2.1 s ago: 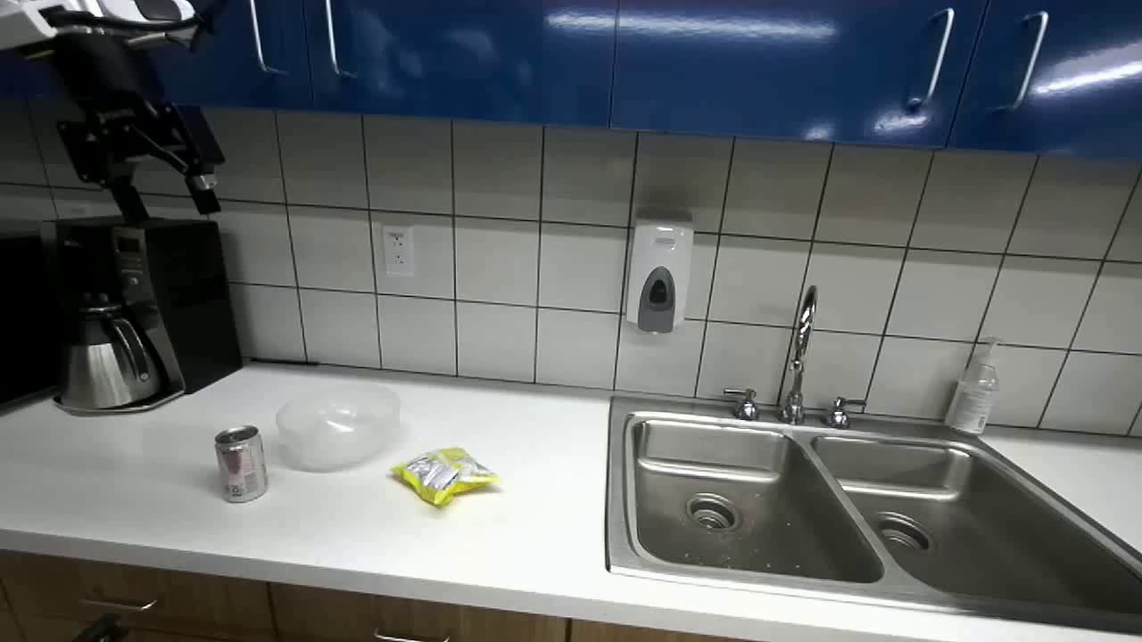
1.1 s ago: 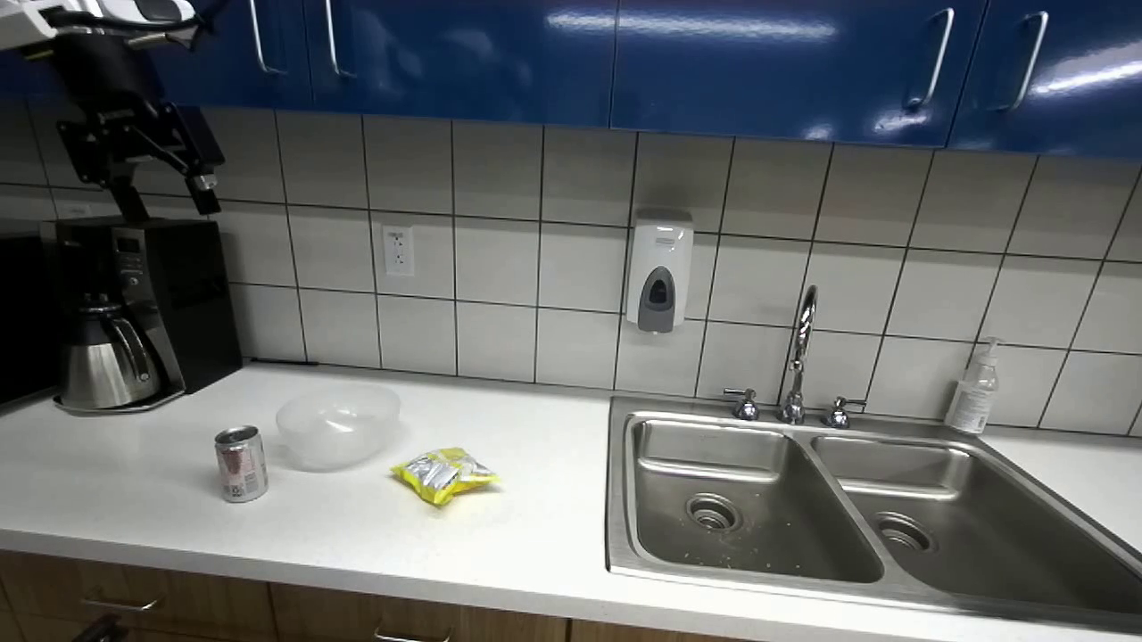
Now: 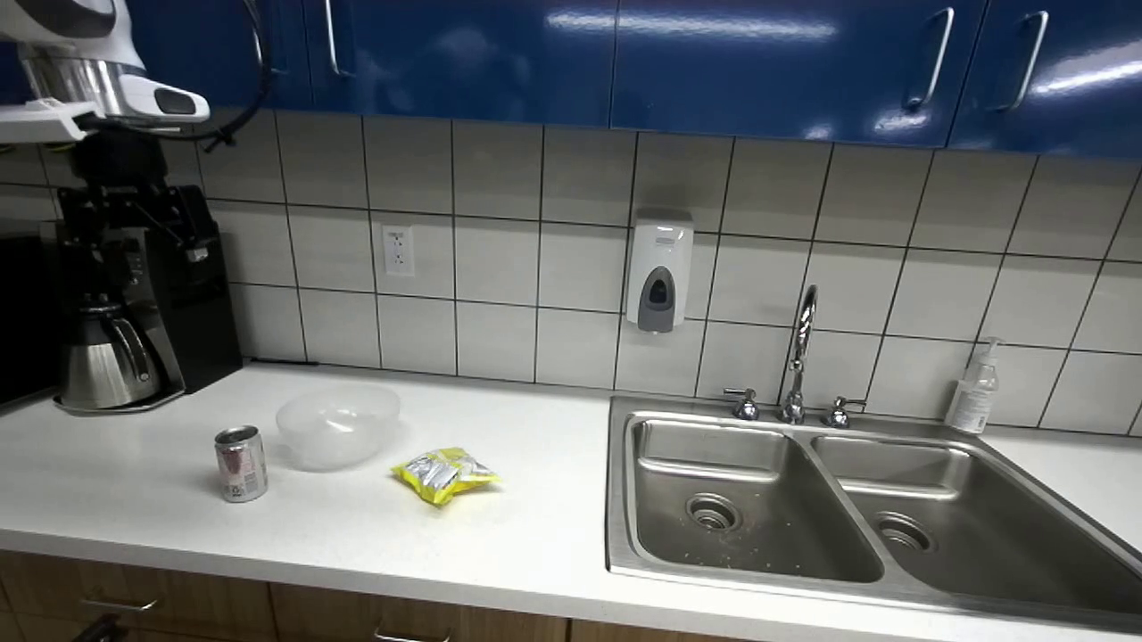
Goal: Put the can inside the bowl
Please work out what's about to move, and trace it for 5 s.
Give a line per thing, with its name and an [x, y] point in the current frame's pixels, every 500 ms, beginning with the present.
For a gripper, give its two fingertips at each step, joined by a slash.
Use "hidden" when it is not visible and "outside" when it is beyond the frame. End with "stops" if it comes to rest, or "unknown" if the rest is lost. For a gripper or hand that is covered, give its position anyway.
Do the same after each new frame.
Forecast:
gripper: [201, 279]/[129, 281] [164, 324]/[92, 323] [159, 345]/[93, 342] [182, 373]/[128, 368] [197, 389]/[149, 384] [207, 401]/[160, 395] [238, 416]/[196, 410] [248, 426]/[207, 420] [260, 432]/[220, 426] [266, 440]/[227, 434] [267, 451]/[229, 444]

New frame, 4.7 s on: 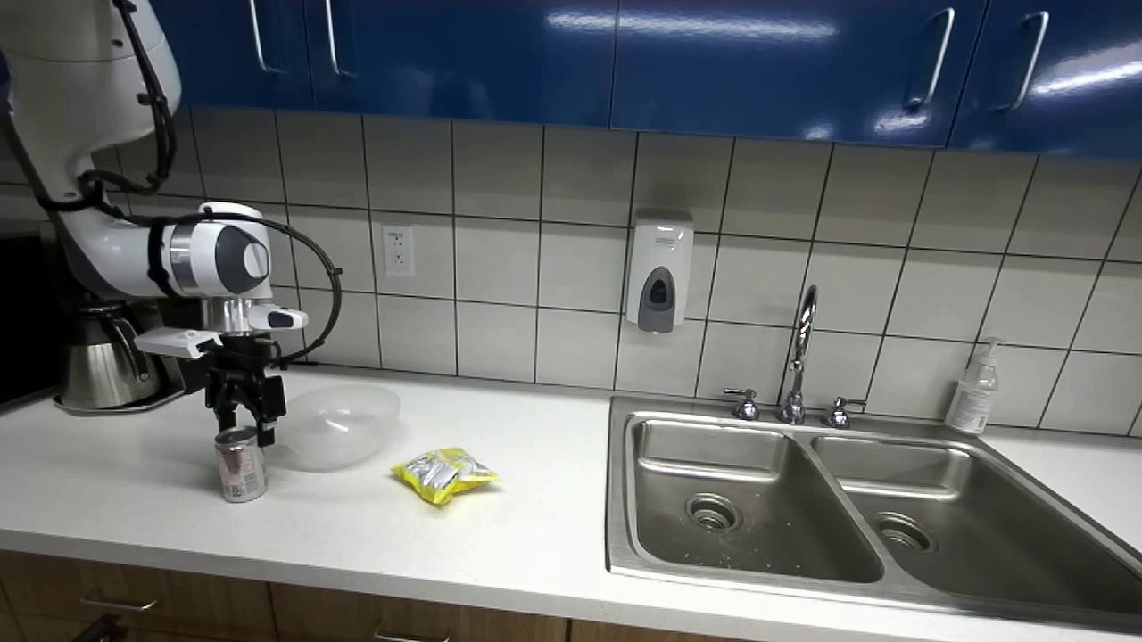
silver soda can: [241, 464] [241, 464] [241, 464] [243, 465] [231, 445] [205, 407] [211, 366] [274, 363] [323, 374] [343, 377] [354, 382]
gripper: [268, 444]/[230, 437] [266, 453]/[228, 446] [264, 453]/[226, 446] [258, 455]/[232, 450] [245, 451]/[218, 446] [208, 408]/[178, 403] [215, 353]/[186, 348] [291, 344]/[266, 340] [348, 384]/[324, 379] [366, 382]/[344, 378] [365, 374]/[343, 370]

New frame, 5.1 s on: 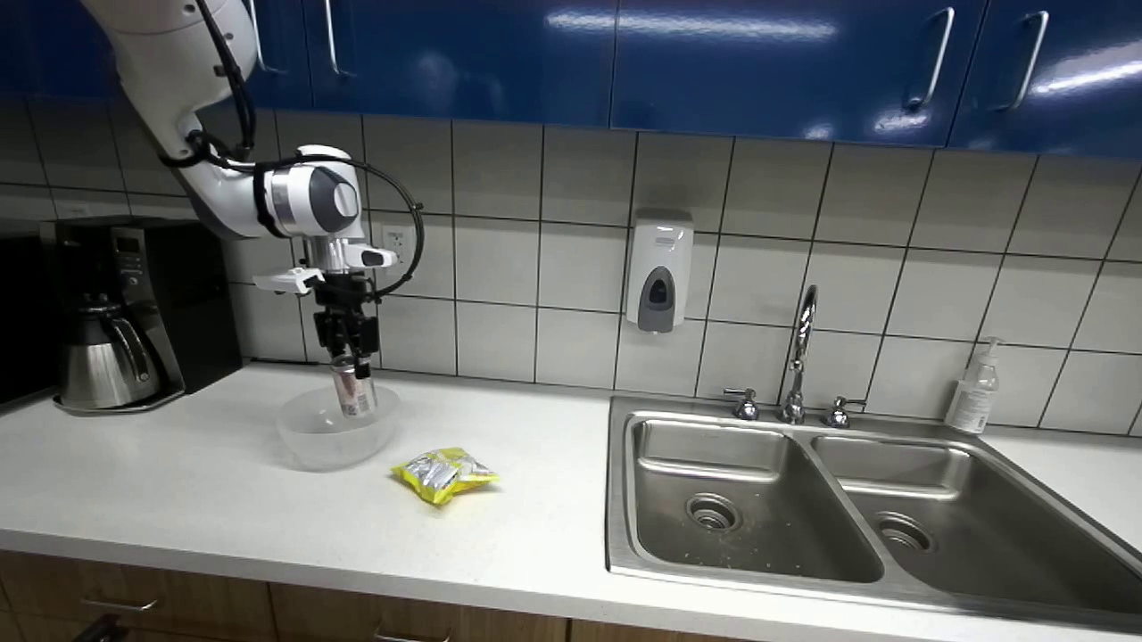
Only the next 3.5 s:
silver soda can: [353, 385] [352, 401] [352, 417] stops
gripper: [364, 378]/[342, 373] [365, 394]/[343, 390] [365, 415]/[344, 411] [366, 417]/[345, 413] [368, 415]/[337, 408] [353, 390]/[321, 384] [313, 387]/[278, 380] [250, 416]/[213, 405]

